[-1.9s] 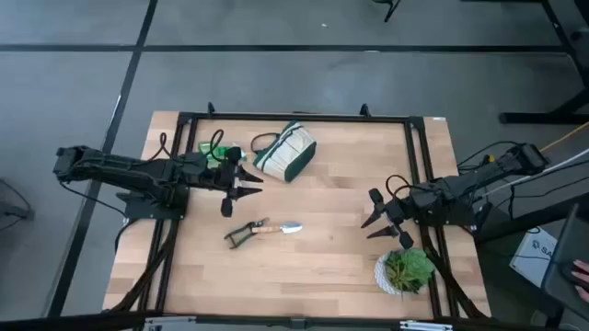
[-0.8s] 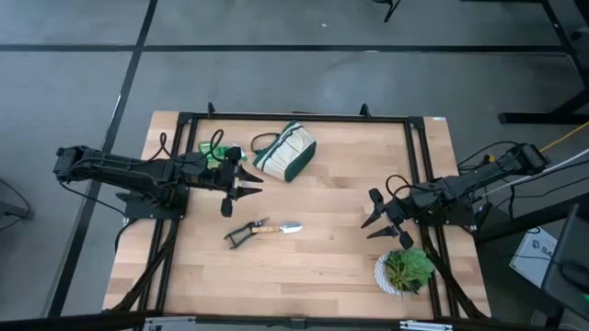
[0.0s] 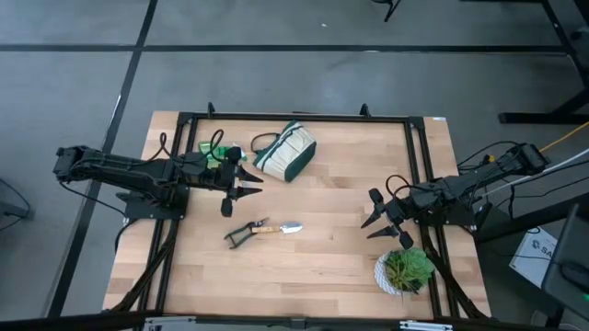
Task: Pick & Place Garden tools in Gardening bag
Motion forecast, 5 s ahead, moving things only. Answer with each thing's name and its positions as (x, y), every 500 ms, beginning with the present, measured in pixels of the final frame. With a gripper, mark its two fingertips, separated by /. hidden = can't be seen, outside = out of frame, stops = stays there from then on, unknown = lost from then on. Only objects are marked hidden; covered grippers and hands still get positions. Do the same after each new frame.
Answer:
robot's right gripper: (367, 237)/(361, 228) (367, 237)/(361, 228) (367, 237)/(362, 228) (366, 236)/(361, 226) (349, 210)/(349, 200) (333, 198)/(334, 189) (313, 183)/(315, 174) (294, 172)/(297, 163) (287, 161)/(291, 152) (288, 171)/(292, 157) (289, 175)/(291, 161)

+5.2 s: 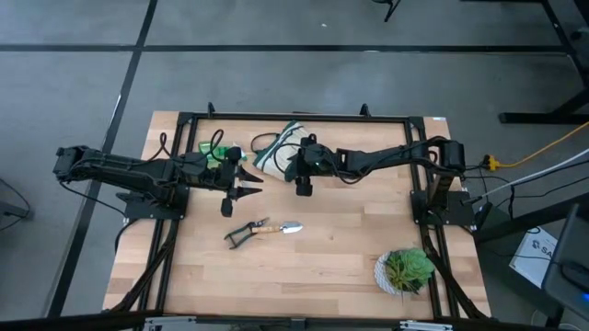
green and cream gardening bag: (286, 152) (286, 153) (298, 161) (310, 169) (311, 175) (310, 181) (309, 182) (309, 183) (303, 176) (291, 161) (289, 158)
robot's left gripper: (263, 182)/(262, 190) (263, 182)/(262, 190) (264, 179)/(263, 186) (272, 177)/(273, 185) (291, 182)/(291, 191) (295, 183)/(297, 188) (302, 188)/(303, 192) (305, 188)/(305, 189) (300, 181)/(300, 181) (280, 167)/(280, 167) (282, 171)/(282, 171)
robot's right gripper: (288, 174)/(289, 160) (290, 178)/(291, 166) (301, 173)/(301, 172) (315, 184)/(315, 184) (317, 195)/(317, 195) (316, 198)/(316, 198) (315, 198)/(315, 198) (314, 199)/(314, 199) (315, 203)/(313, 198) (304, 183)/(305, 173) (301, 173)/(304, 163)

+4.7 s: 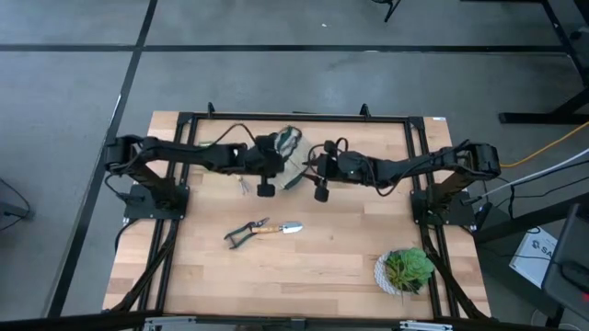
green and cream gardening bag: (289, 158) (288, 158) (288, 157) (289, 158) (289, 158) (292, 160) (294, 177) (292, 178) (289, 179) (286, 179) (285, 176)
robot's left gripper: (282, 168)/(282, 168) (282, 171)/(282, 171) (279, 167)/(279, 167) (283, 170)/(283, 170) (284, 170)/(284, 170) (285, 169)/(285, 171) (283, 163)/(283, 173) (267, 166)/(268, 178) (260, 170)/(261, 182) (266, 182)/(265, 192) (269, 181)/(269, 181)
robot's right gripper: (301, 173)/(303, 164) (301, 173)/(304, 164) (303, 167)/(307, 158) (304, 165)/(308, 156) (307, 159)/(309, 157) (310, 162)/(310, 161) (312, 168)/(312, 168) (310, 169)/(310, 169) stops

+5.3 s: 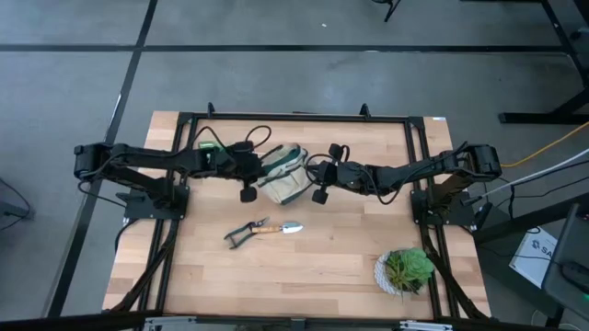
green and cream gardening bag: (284, 174) (284, 167) (284, 163) (294, 167) (298, 161) (292, 169) stops
robot's left gripper: (267, 174)/(267, 174) (261, 162)/(261, 162) (267, 168)/(267, 168) (279, 169)/(279, 169) (286, 174)/(286, 174) (287, 185)/(286, 189) (286, 185)/(284, 196) (270, 169)/(269, 179) (253, 152)/(255, 162) (242, 156)/(245, 165) (241, 154)/(244, 163)
robot's right gripper: (306, 168)/(306, 167) (305, 176)/(310, 166) (307, 182)/(312, 171) (307, 182)/(312, 172) (307, 182)/(312, 172) (307, 180)/(312, 171) (309, 178)/(314, 169) (313, 185)/(317, 175) (326, 191)/(328, 180) (341, 199)/(341, 189) (343, 195)/(344, 185)

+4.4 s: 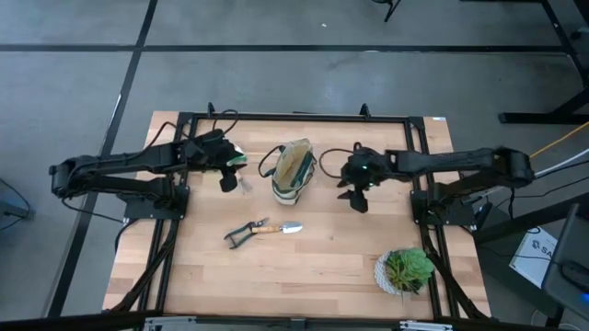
robot's left gripper: (243, 156)/(246, 165) (241, 154)/(244, 163) (241, 155)/(244, 163) (240, 155)/(244, 163) (244, 163)/(246, 172) (241, 157)/(245, 165) (235, 154)/(240, 161) (230, 144)/(235, 151) (226, 143)/(231, 150) (224, 142)/(229, 149) (223, 138)/(227, 146)

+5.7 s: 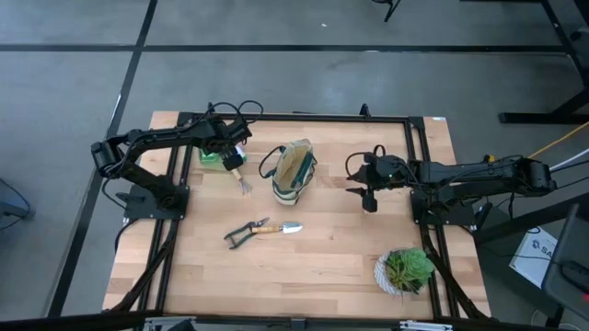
green spray bottle: (219, 154) (219, 154) (219, 154) (219, 154) (219, 154) (219, 154) (219, 154) (220, 153) (224, 146) (233, 130) (243, 119)
robot's left gripper: (223, 138)/(228, 148) (225, 142)/(230, 152) (226, 142)/(231, 152) (226, 141)/(230, 152) (229, 146)/(233, 156) (224, 143)/(228, 153) (225, 146)/(228, 156) (226, 151)/(227, 157) (231, 141)/(233, 147) (236, 114)/(241, 121) (251, 100)/(256, 106)

